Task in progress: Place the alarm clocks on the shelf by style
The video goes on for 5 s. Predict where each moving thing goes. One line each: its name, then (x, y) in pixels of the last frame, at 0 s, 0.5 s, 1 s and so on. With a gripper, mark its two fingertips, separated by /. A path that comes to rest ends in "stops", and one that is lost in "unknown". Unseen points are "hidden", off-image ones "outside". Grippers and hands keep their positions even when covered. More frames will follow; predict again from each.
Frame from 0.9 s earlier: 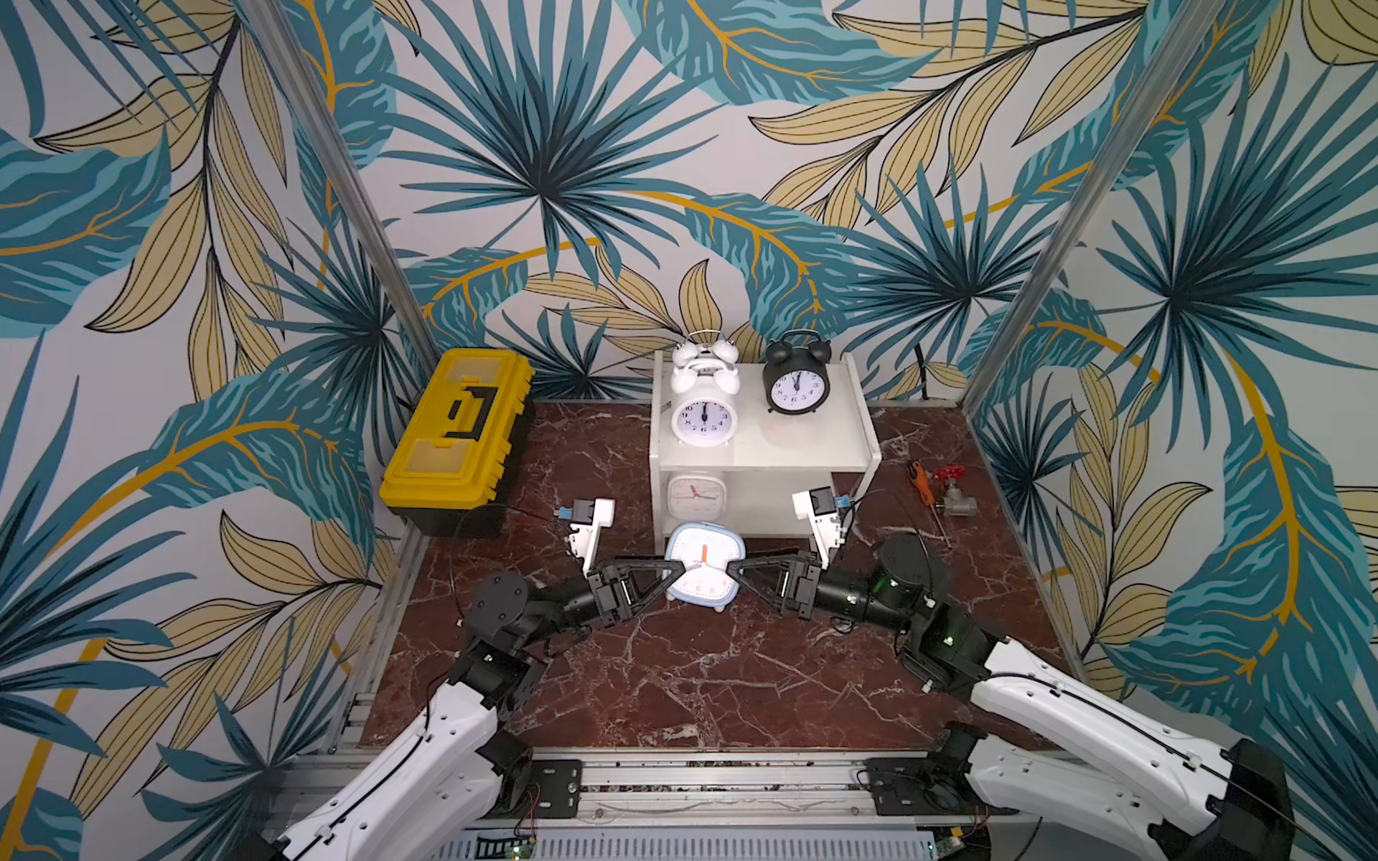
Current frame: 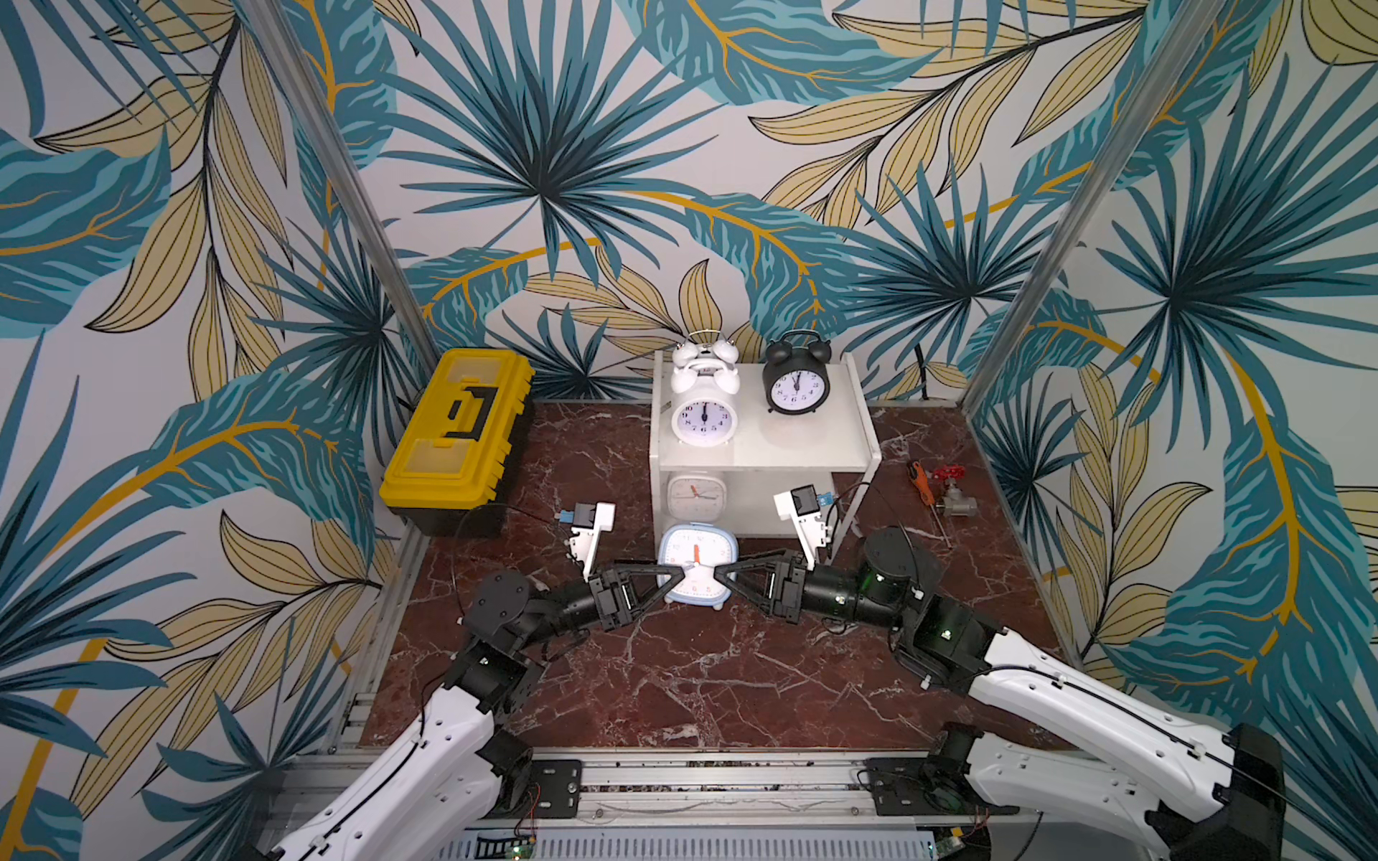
light blue square alarm clock: (698, 566) (692, 571) (687, 575) (689, 576) (691, 577) (732, 562) (781, 523) (775, 499) stops
left gripper: (685, 570)/(678, 581) (685, 578)/(678, 588) (685, 584)/(678, 594) (686, 584)/(679, 595) (687, 585)/(680, 596) (673, 558)/(668, 577) (633, 551)/(646, 567) stops
right gripper: (713, 570)/(721, 581) (708, 576)/(717, 587) (705, 582)/(713, 592) (707, 583)/(715, 594) (710, 585)/(717, 596) (744, 577)/(758, 572) (782, 544)/(802, 538) (773, 516)/(794, 511) stops

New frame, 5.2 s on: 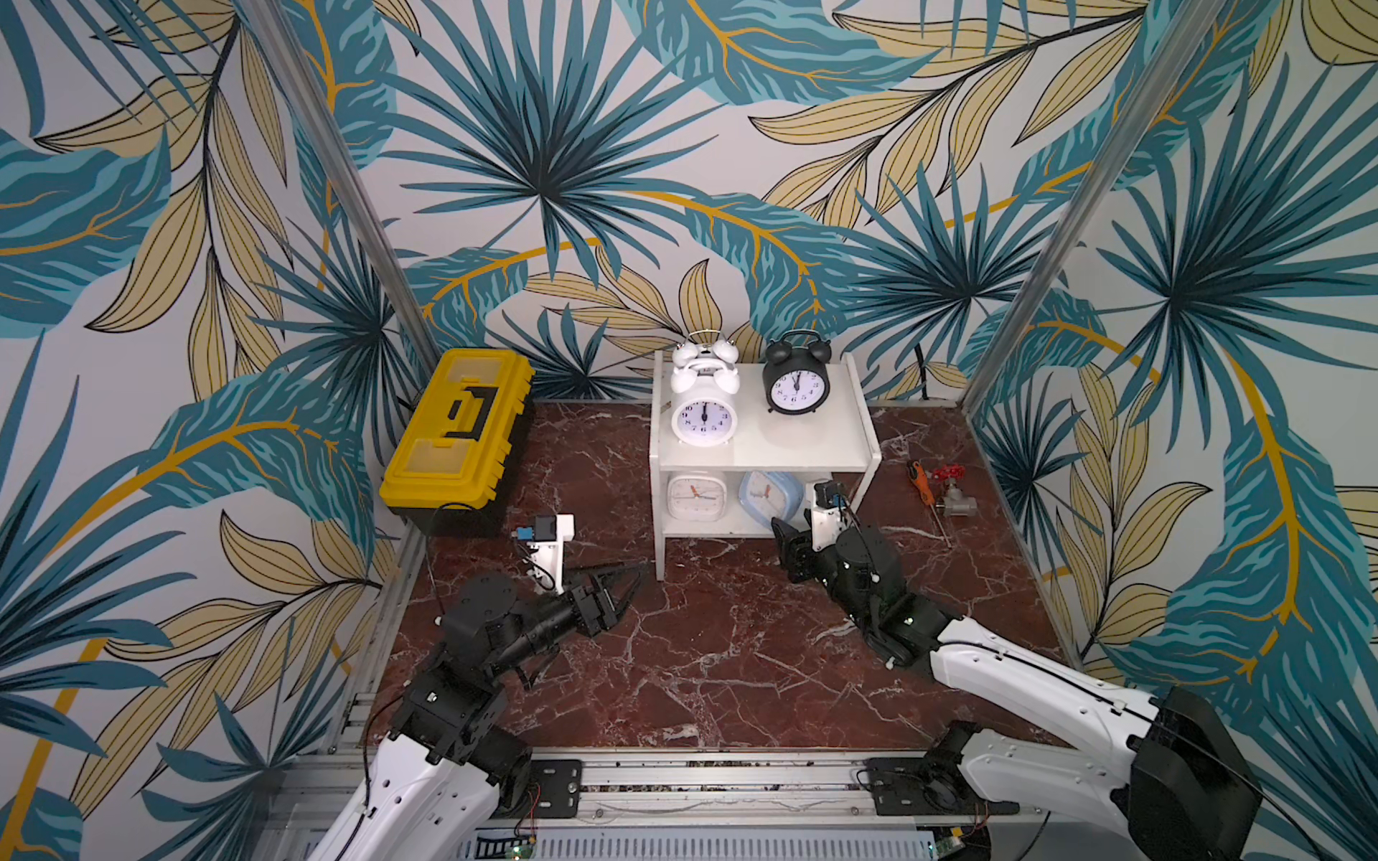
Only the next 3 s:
left gripper: (640, 560)/(652, 570) (640, 562)/(655, 570) (637, 564)/(642, 577) (573, 420)/(592, 467) (551, 462)/(574, 497) (530, 504)/(555, 527) (553, 497)/(564, 525)
right gripper: (771, 519)/(797, 512) (786, 514)/(810, 512) (799, 534)/(833, 527) (928, 443)/(926, 489) (905, 489)/(901, 523) (883, 534)/(876, 557) (870, 523)/(859, 547)

